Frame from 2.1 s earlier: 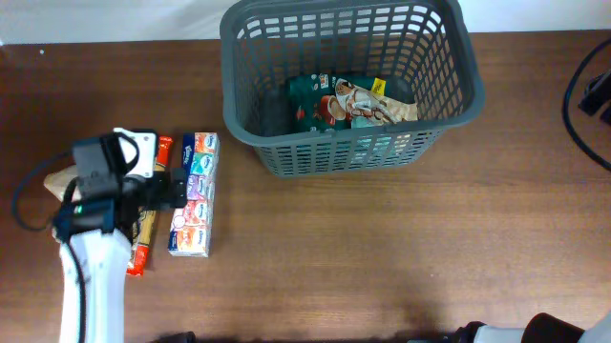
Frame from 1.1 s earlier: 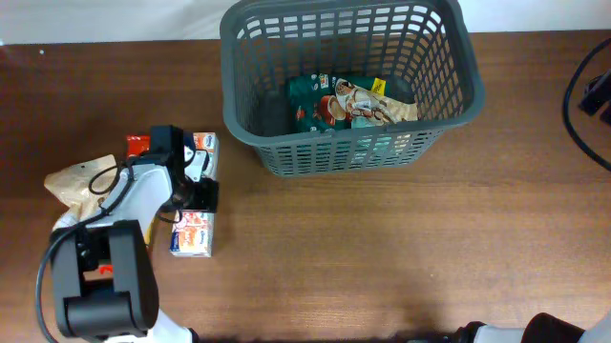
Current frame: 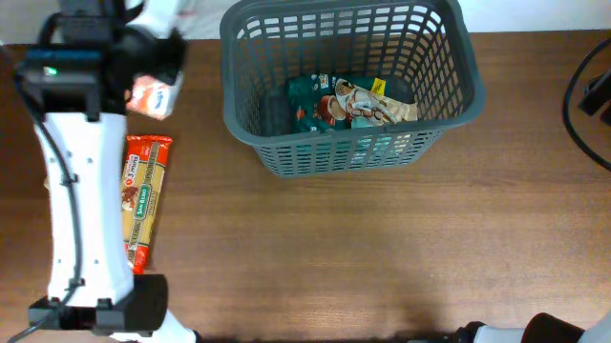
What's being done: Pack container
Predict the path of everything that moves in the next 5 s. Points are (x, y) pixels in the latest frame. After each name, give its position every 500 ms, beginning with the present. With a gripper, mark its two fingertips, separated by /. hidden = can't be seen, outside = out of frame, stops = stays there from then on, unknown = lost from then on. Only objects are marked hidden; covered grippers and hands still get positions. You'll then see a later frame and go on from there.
multicolour tissue multipack: (164, 57) (362, 49) (358, 70) (349, 68) stops
red and yellow spaghetti packet: (136, 204) (136, 204) (136, 204) (136, 204) (136, 204) (136, 204) (136, 204) (136, 204) (148, 172) (174, 104) (199, 36)
robot's left gripper: (171, 32)/(182, 37) (333, 49)/(333, 61) (343, 59)/(344, 81) (302, 9)/(321, 66) (68, 48)/(140, 94) (101, 192)/(147, 194) (115, 202)/(156, 201) (120, 204)/(157, 201) (138, 202)/(140, 202) (134, 152)/(137, 152) (188, 7)/(191, 10)

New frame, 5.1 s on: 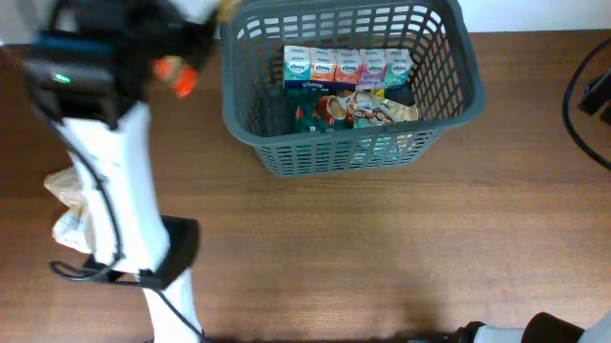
red and yellow spaghetti packet: (202, 27) (310, 40) (346, 71) (337, 100) stops
crumpled beige bag: (82, 202) (82, 202) (82, 202) (82, 202) (82, 202) (82, 202) (83, 199) (85, 184) (87, 170) (112, 88) (238, 17)
robot's left gripper: (224, 3)/(227, 7) (344, 23)/(345, 27) (335, 55)/(342, 84) outside/(276, 53) (48, 122)/(117, 141) (54, 186)/(108, 180) (67, 211)/(115, 203) (80, 221)/(114, 216) (100, 212)/(102, 211) (81, 78)/(84, 78) (263, 1)/(266, 6)

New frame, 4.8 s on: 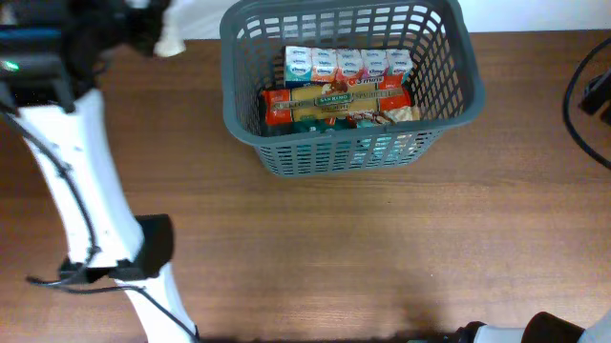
crumpled beige bag: (158, 13) (357, 23) (351, 46) (344, 69) (338, 91) stops
robot's left gripper: outside (331, 41)/(332, 45) (327, 58)/(335, 103) (270, 16)/(303, 71) outside/(91, 66) outside/(95, 103) outside/(99, 111) stops
robot's right gripper: (590, 86)/outside (590, 86)/outside (590, 86)/outside (590, 85)/outside (591, 86)/outside (590, 86)/outside (517, 93)/(580, 115) (503, 137)/(567, 148) (459, 204)/(510, 210) (455, 210)/(503, 221) (453, 214)/(500, 226)

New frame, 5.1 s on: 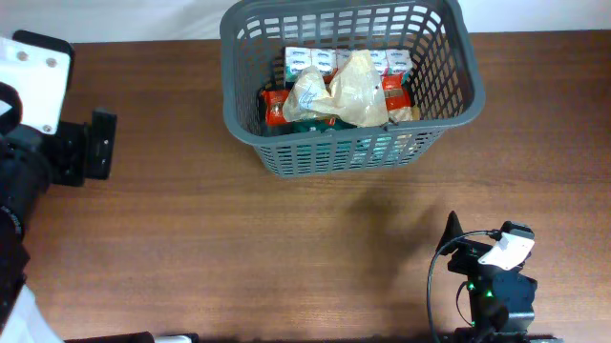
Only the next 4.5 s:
robot's left gripper: (0, 95)/(99, 112) (0, 95)/(99, 112) (15, 78)/(109, 96) (121, 136)/(190, 155) (179, 192)/(232, 210) (185, 202)/(235, 219) stops

